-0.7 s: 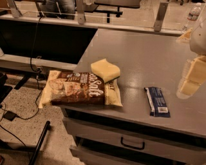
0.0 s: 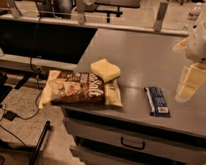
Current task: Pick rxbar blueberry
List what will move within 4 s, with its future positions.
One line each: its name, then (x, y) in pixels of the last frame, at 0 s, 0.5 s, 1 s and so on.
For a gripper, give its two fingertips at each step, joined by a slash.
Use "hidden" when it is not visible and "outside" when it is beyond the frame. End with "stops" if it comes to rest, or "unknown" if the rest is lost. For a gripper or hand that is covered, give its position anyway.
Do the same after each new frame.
dark blue rxbar blueberry: (157, 102) (157, 102) (157, 102) (157, 102) (157, 102) (157, 104) (157, 106) (159, 105) (162, 99)
robot gripper: (173, 49)/(181, 100) (169, 58)/(180, 108) (164, 66)/(178, 115) (159, 73)/(175, 121) (154, 79)/(172, 126) (152, 85)/(168, 125) (153, 92)/(164, 120) (155, 93)/(164, 116) (159, 87)/(168, 112)

